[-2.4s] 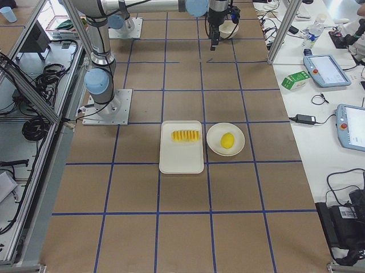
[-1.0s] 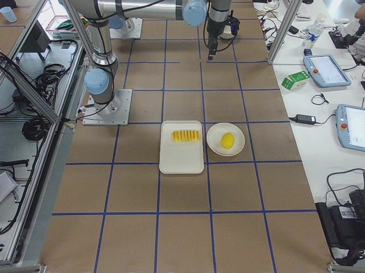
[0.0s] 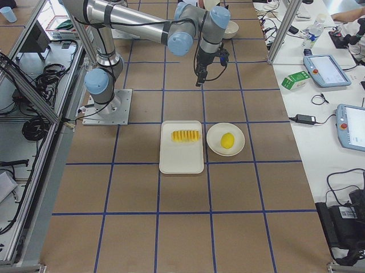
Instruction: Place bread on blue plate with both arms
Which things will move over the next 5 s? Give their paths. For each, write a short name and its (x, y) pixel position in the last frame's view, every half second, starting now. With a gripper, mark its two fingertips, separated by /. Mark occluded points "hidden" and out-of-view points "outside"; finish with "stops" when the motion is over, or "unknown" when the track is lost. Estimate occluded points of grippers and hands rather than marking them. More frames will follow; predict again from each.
robot's right gripper: (197, 73)/(198, 86) (192, 96)/(193, 110) (188, 109)/(189, 123) (187, 113)/(189, 127) (184, 118)/(186, 132) (184, 123)/(185, 137) (183, 123)/(184, 138) (183, 124)/(184, 138) (183, 124)/(184, 138) (185, 129)/(186, 143) (185, 130)/(186, 142)

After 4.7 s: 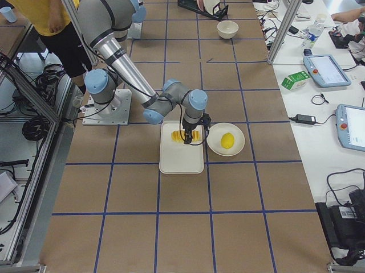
ridged yellow bread: (185, 136) (186, 135) (187, 134) (188, 131) (189, 120) (190, 109) (192, 100) (194, 92) (193, 82) (192, 72) (194, 61)
robot's left gripper: outside outside outside outside (206, 18)/(206, 18) (202, 43)/(202, 43) (198, 50)/(198, 50) (204, 38)/(209, 40) (209, 14)/(215, 19) outside/(199, 1) outside
robot's right gripper: (185, 129)/(186, 143) (185, 133)/(185, 141) (185, 137)/(185, 139) (189, 130)/(189, 132) (191, 117)/(191, 119) (190, 109)/(190, 110) (192, 100)/(192, 102) (194, 93)/(194, 94) (194, 84)/(194, 86) (193, 72)/(193, 74) (192, 60)/(192, 61)

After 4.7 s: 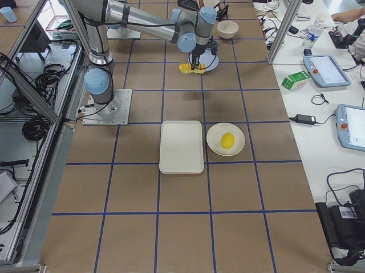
ridged yellow bread: (192, 68) (195, 55) (198, 52) (201, 54) (203, 56) (204, 59) (204, 62) stops
robot's right gripper: (192, 67)/(192, 69) (194, 54)/(194, 55) (201, 50)/(201, 51) (202, 54)/(202, 55) (202, 55)/(202, 57) (207, 48)/(207, 58) (212, 46)/(212, 56) (213, 53)/(216, 63) (207, 43)/(210, 54) (206, 38)/(209, 49) (206, 37)/(209, 48)

